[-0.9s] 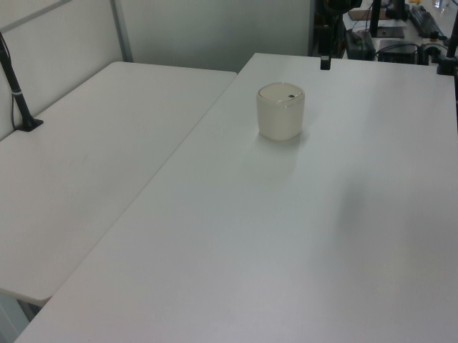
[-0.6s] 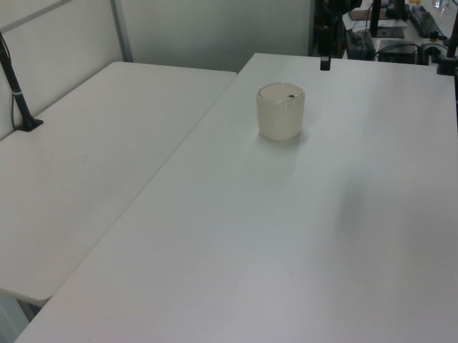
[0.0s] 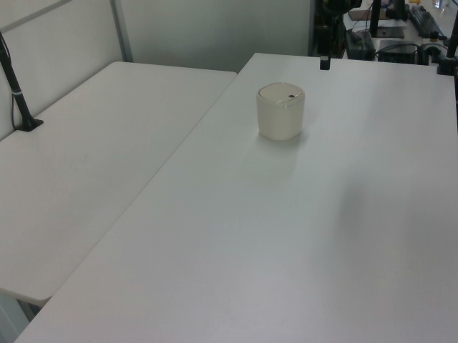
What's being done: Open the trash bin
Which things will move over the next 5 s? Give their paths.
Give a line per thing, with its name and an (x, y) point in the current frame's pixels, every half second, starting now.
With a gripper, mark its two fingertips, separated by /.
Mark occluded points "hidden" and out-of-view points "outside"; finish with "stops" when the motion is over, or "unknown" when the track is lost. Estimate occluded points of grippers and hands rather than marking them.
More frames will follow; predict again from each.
gripper: (333, 55)/(325, 69) (335, 53)/(325, 67) (332, 60)/(327, 68) (324, 64)/(323, 65) (305, 69)/(304, 70) (290, 78)/(289, 79) (287, 87)/(287, 87) (288, 94)/(288, 94) (288, 85)/(288, 85) (293, 74)/(293, 74) (311, 69)/(310, 70)

